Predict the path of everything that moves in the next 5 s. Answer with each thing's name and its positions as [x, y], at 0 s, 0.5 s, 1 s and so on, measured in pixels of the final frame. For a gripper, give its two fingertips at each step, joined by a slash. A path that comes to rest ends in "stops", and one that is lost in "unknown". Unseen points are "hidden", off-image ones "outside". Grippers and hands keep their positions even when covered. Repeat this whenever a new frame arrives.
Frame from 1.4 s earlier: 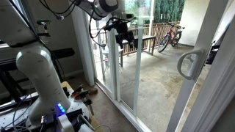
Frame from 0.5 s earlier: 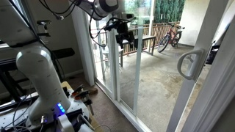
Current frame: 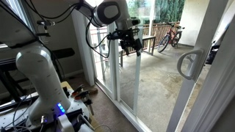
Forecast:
gripper: [138, 56]/[129, 55] [142, 59]/[130, 57] [149, 56]/[137, 52] [161, 54]/[150, 47] [163, 54]/[152, 47] [164, 54]/[152, 47] [170, 49]/[155, 44] [178, 46]/[159, 44] [188, 47]/[168, 44] [196, 51]/[177, 44] [197, 51]/[178, 44]

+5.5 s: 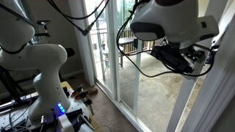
white-framed sliding glass door: [156, 63] [156, 63] [156, 63] [156, 63] [156, 63] [154, 63] [148, 62] [144, 62] [140, 61] stops
gripper: [194, 62]/[176, 53] [193, 67]/[175, 60] [188, 66]/[171, 60] [188, 63]/[172, 57] [182, 63]/[167, 58] [181, 63]/[166, 59] [172, 63]/[159, 60] [164, 61]/[152, 59] [162, 61]/[150, 59] [162, 62]/[150, 59] [163, 59]/[151, 57]

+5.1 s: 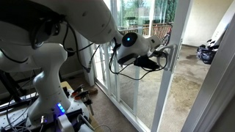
white-framed sliding glass door: [140, 61] [140, 61] [140, 61] [140, 61] [139, 61] [138, 60] [136, 60] [134, 60] [132, 59] [130, 59] [128, 59]
gripper: [162, 57]/[150, 55] [165, 53]/[153, 51] [165, 54]/[153, 53] [164, 55]/[152, 55] [162, 56]/[150, 56] [160, 55]/[148, 56] [157, 54]/[146, 56] [153, 53]/[142, 54] [151, 53]/[140, 54] [147, 53]/[136, 54] [145, 53]/[135, 54]

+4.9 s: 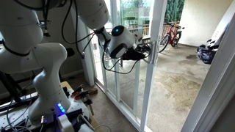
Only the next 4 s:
white-framed sliding glass door: [128, 59] [128, 59] [128, 59] [127, 59] [126, 58] [123, 58] [119, 57] [115, 55] [113, 55]
gripper: [145, 53]/[135, 54] [145, 52]/[135, 53] [146, 51]/[136, 53] [145, 51]/[135, 53] [143, 51]/[134, 54] [139, 50]/[130, 53] [133, 48]/[124, 51] [126, 45]/[119, 49] [121, 43]/[114, 48]

